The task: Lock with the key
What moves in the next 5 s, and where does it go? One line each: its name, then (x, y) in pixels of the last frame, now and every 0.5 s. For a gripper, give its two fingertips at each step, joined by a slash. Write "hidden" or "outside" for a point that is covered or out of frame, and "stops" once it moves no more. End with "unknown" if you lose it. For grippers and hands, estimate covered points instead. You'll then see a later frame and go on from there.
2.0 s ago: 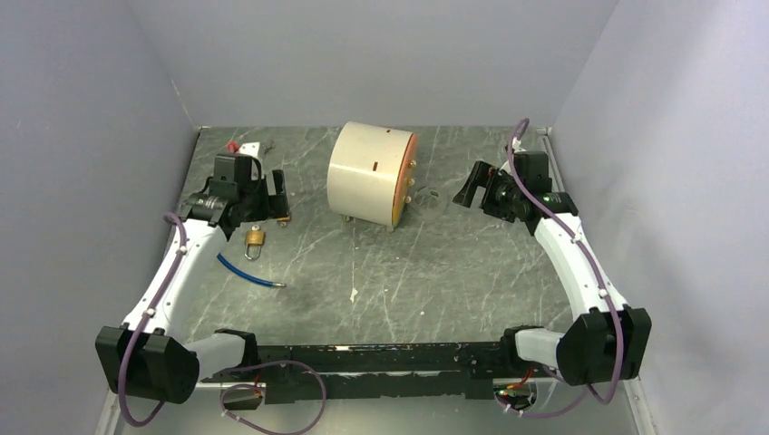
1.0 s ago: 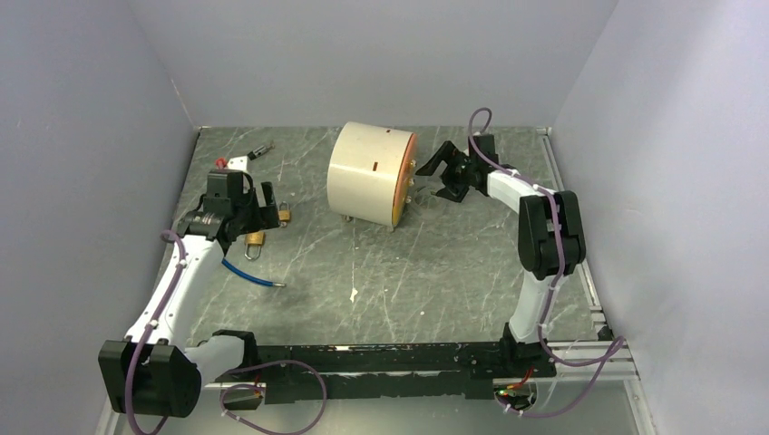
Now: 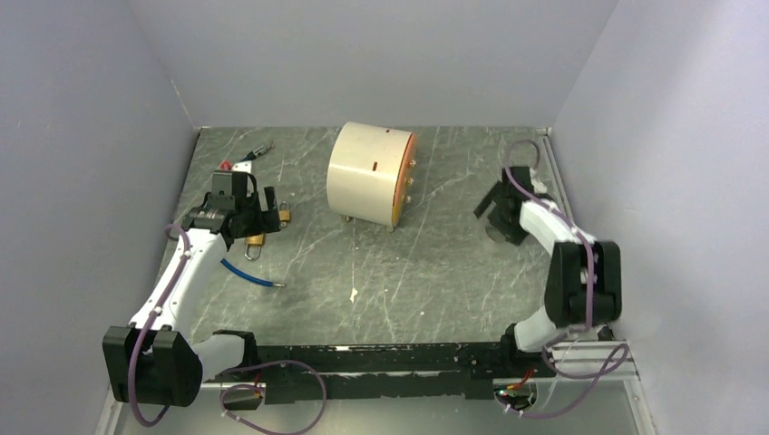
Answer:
cream cylindrical drum with orange face: (371, 174) (371, 174) (371, 174) (371, 174) (376, 175) (405, 174) (440, 173) stops
small clear round cap: (497, 231) (520, 259) hidden hidden hidden hidden (520, 260) (520, 260) hidden (520, 260) (520, 260)
robot's left gripper: (240, 229)/(275, 223) (241, 230)/(276, 224) (259, 207)/(292, 202) (279, 180)/(309, 176) (312, 189)/(340, 189) (341, 201)/(368, 200) (376, 202)/(403, 202) (313, 189)/(342, 182) (220, 223)/(250, 205) (217, 233)/(246, 214) (219, 232)/(249, 213)
robot's right gripper: (480, 218)/(506, 238) (494, 207)/(521, 228) (435, 217)/(462, 228) (438, 235)/(465, 248) (444, 239)/(473, 253) (455, 230)/(488, 244) (457, 220)/(489, 233) (419, 220)/(451, 224) (359, 215)/(394, 208) (349, 211)/(380, 200) (376, 202)/(404, 194)

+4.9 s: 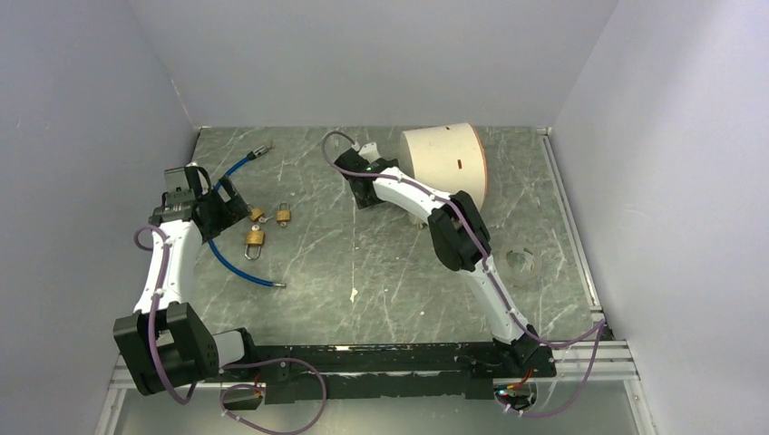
cream cylindrical drum with orange face: (443, 173) (460, 172) (503, 173) (515, 172) stops
brass padlock with keys: (256, 214) (256, 214) (256, 214) (256, 214) (256, 214) (256, 214) (256, 214) (256, 214) (265, 209) (275, 203) (285, 198)
robot's left gripper: (219, 231)/(248, 213) (228, 230)/(256, 212) (230, 230)/(258, 212) (238, 230)/(264, 212) (254, 234)/(279, 219) (243, 215)/(268, 202) (244, 220)/(267, 208) (244, 216)/(263, 207) (246, 216)/(263, 209) (252, 215)/(264, 211) (277, 194)/(289, 189)
robot's right gripper: (375, 203)/(403, 194) (390, 194)/(419, 191) (429, 202)/(459, 198) (435, 208)/(466, 204) (392, 196)/(425, 194) (384, 222)/(412, 221) (386, 228)/(412, 226) (386, 232)/(411, 231) (384, 237)/(410, 236) (384, 241)/(410, 241) (384, 248)/(409, 251)

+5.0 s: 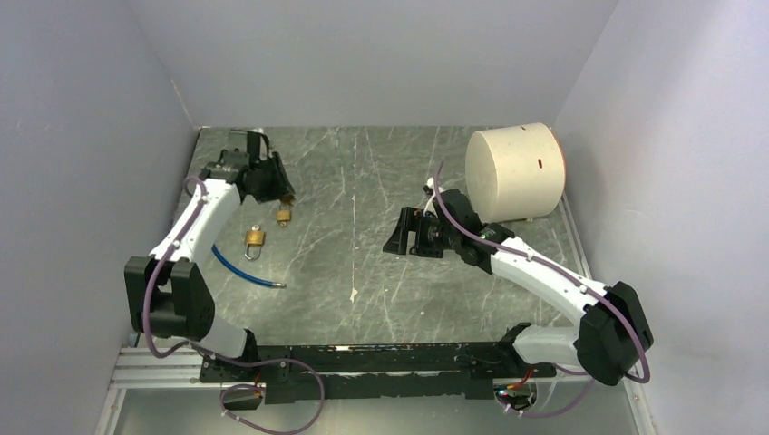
brass padlock with keys: (286, 197) (316, 226) (344, 250) (355, 254) (356, 254) (357, 253) (358, 249) (365, 252) (362, 258) stops
robot's left gripper: (280, 196)/(292, 192) (316, 240)/(327, 234) (340, 247)/(349, 240) (350, 252)/(359, 245) (352, 251)/(361, 244) (352, 250)/(361, 243) (328, 255)/(354, 240) (312, 244)/(338, 239) (339, 249)/(349, 259) (348, 259)/(349, 262) (349, 258)/(349, 258)
robot's right gripper: (384, 248)/(409, 251) (384, 252)/(400, 257) (368, 257)/(381, 259) (357, 257)/(366, 257) (354, 256)/(361, 255) (356, 253)/(359, 252) (358, 254)/(360, 254) (369, 253)/(371, 254) (365, 266)/(366, 265) stops

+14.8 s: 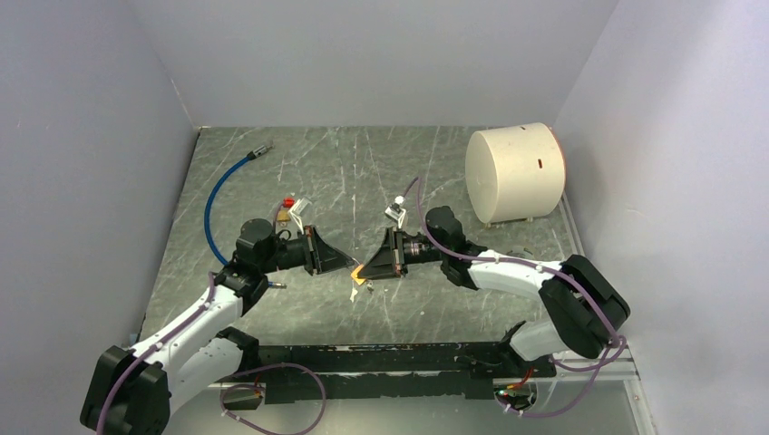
brass padlock with keys: (358, 273) (357, 270) (357, 267) (357, 268) (355, 262) (354, 261) (362, 252) (376, 251) stops
robot's left gripper: (355, 262)/(355, 262) (355, 261)/(355, 261) (355, 259)/(355, 259) (354, 260)/(354, 260) (354, 256)/(354, 256) (353, 253)/(353, 253) (348, 249)/(357, 253) (345, 238)/(358, 239) (365, 242)/(366, 239) (372, 245)/(371, 245) (371, 243)/(372, 242)
robot's right gripper: (359, 275)/(359, 275) (359, 273)/(359, 273) (358, 270)/(358, 270) (358, 271)/(358, 271) (357, 267)/(357, 267) (355, 263)/(356, 263) (362, 257)/(362, 257) (380, 255)/(380, 255) stops

